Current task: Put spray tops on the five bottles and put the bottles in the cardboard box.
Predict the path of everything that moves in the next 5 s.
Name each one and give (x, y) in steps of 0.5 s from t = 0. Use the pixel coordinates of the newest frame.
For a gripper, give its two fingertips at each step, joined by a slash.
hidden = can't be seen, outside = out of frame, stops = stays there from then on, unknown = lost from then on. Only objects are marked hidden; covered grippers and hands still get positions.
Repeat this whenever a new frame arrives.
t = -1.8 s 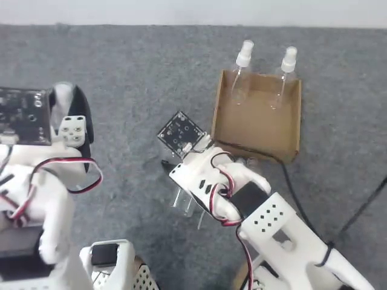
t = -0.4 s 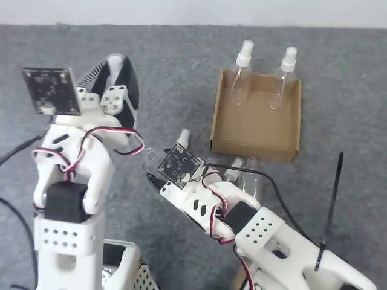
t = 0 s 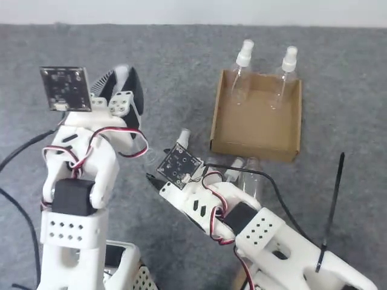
clear plastic bottle: (161, 167) (167, 161) (172, 155) (174, 153) (173, 149) (171, 148) (172, 151) (173, 152) (186, 125) (182, 109) (176, 114)
white spray top with tube: (128, 89) (141, 98) (160, 117) (166, 124) (163, 121) (163, 123) (166, 127) (165, 129) (180, 98) (175, 79) (170, 85)
left gripper: (113, 69)/(132, 66) (129, 78)/(147, 76) (149, 101)/(167, 101) (158, 109)/(176, 109) (146, 106)/(169, 108) (118, 83)/(144, 83) (134, 97)/(158, 100) (124, 106)/(149, 108) (130, 121)/(159, 126) (140, 128)/(176, 140) (143, 126)/(184, 144)
right gripper: (146, 174)/(165, 149) (151, 166)/(171, 143) (155, 162)/(177, 136) (160, 159)/(181, 134) (160, 155)/(180, 130) (155, 149)/(178, 128) (156, 152)/(179, 132) (156, 152)/(179, 132) (168, 121)/(196, 103) (163, 105)/(193, 90) (157, 111)/(186, 95)

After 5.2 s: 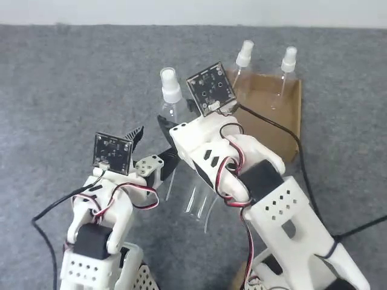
clear plastic bottle: (177, 117) (225, 91) (245, 92) (241, 97) (239, 99) (239, 101) (243, 102) (242, 103) (240, 106) stops
white spray top with tube: (172, 90) (223, 63) (246, 67) (242, 73) (241, 76) (242, 79) (250, 82) (248, 82) (243, 86) stops
right gripper: (158, 115)/(187, 99) (209, 87)/(237, 78) (231, 85)/(258, 82) (228, 89)/(254, 86) (227, 90)/(252, 87) (227, 91)/(253, 88) (231, 92)/(259, 89) (231, 91)/(260, 88) (231, 80)/(263, 78) (242, 99)/(274, 95) (245, 161)/(276, 155)

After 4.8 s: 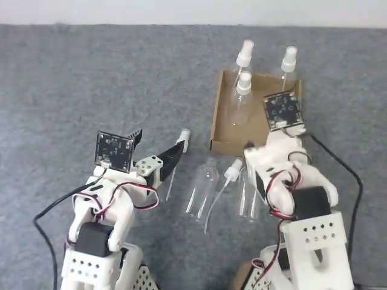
clear plastic bottle: (250, 190) (250, 190) (251, 194) (255, 200) hidden hidden hidden hidden hidden hidden hidden
white spray top with tube: (180, 152) (180, 152) (180, 152) (180, 152) (180, 152) (180, 152) (180, 152) (177, 152) (162, 150) (144, 149) (144, 149)
left gripper: (142, 129)/(184, 140) (142, 129)/(184, 140) (142, 129)/(184, 140) (143, 129)/(182, 140) (142, 129)/(174, 137) (149, 127)/(176, 133) (158, 127)/(182, 133) (166, 127)/(187, 133) (170, 126)/(186, 131) (162, 123)/(177, 128) (153, 128)/(169, 139)
right gripper: (248, 143)/(281, 137) (241, 188)/(269, 183) (239, 196)/(263, 187) (240, 196)/(263, 187) (279, 190)/(302, 180) (326, 175)/(351, 170) (334, 176)/(358, 171) (332, 179)/(357, 173) (332, 179)/(357, 173) (333, 180)/(358, 174) (336, 181)/(360, 175)

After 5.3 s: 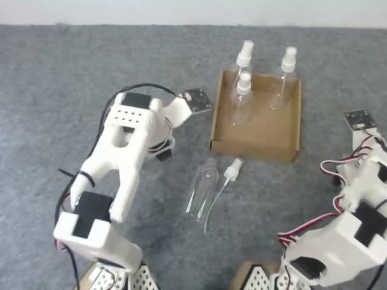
white spray top with tube: (144, 149) (144, 150) (144, 140) (140, 152) (149, 154) (157, 156) (156, 156) (148, 151) (137, 152) (128, 162) (125, 160)
left gripper: (155, 140)/(166, 158) (158, 145)/(167, 160) (158, 129)/(165, 137) (155, 135)/(166, 149) (155, 136)/(168, 144) (155, 136)/(171, 140) (156, 137)/(169, 139) (147, 129)/(160, 131) (133, 129)/(147, 131) (122, 138)/(137, 139) (119, 136)/(134, 136)
right gripper: (336, 181)/(360, 175) (336, 181)/(360, 175) (336, 181)/(360, 175) (336, 181)/(360, 175) (336, 181)/(360, 175) (336, 181)/(360, 175) (336, 181)/(360, 175) (336, 181)/(360, 175) (336, 181)/(361, 175) (337, 176)/(362, 170) (332, 165)/(356, 157)

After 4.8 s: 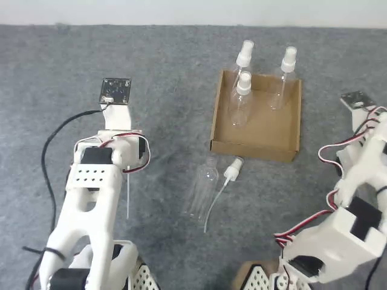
clear plastic bottle: hidden hidden hidden hidden (174, 157) (164, 163) (160, 165) (161, 164) (161, 164) (163, 167) (167, 162)
white spray top with tube: (128, 163) (120, 155) (112, 147) (104, 139) (71, 116) (79, 105) (98, 93) (111, 89) (123, 85) (137, 98) (150, 110)
left gripper: (123, 140)/(137, 140) (114, 131)/(129, 130) (105, 121)/(120, 121) (96, 112)/(111, 111) (55, 90)/(76, 87) (62, 78)/(84, 74) (81, 65)/(101, 61) (94, 62)/(112, 58) (108, 58)/(127, 54) (122, 77)/(140, 73) (139, 90)/(156, 90)
right gripper: (339, 169)/(363, 162) (321, 158)/(346, 150) (304, 147)/(329, 138) (287, 136)/(311, 126) (163, 164)/(183, 141) (150, 170)/(170, 147) (145, 172)/(165, 149) (147, 172)/(167, 147) (148, 172)/(167, 147) (149, 175)/(169, 151) (153, 171)/(172, 146)

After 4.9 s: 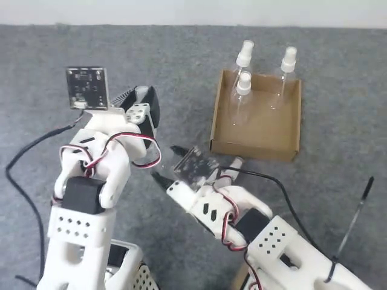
clear plastic bottle: (165, 164) (174, 155) (175, 154) (176, 156) (176, 157) (179, 156) (176, 124) (167, 100) (164, 117) (235, 100) (264, 95)
white spray top with tube: (146, 108) (164, 121) (166, 128) (169, 131) (170, 133) (174, 131) (171, 96) (160, 70) (161, 90) (231, 71) (268, 70)
left gripper: (135, 87)/(152, 86) (155, 103)/(172, 105) (145, 107)/(170, 109) (132, 96)/(158, 97) (132, 105)/(158, 108) (118, 120)/(138, 122) (119, 133)/(147, 136) (141, 140)/(179, 152) (137, 135)/(175, 149) (134, 135)/(174, 145) (136, 136)/(174, 146)
right gripper: (151, 172)/(171, 147) (159, 166)/(179, 141) (160, 158)/(182, 138) (159, 157)/(182, 138) (159, 157)/(182, 138) (163, 155)/(187, 138) (159, 123)/(186, 107) (150, 101)/(177, 86) (148, 117)/(175, 102) (220, 109)/(249, 95) (251, 94)/(279, 89)

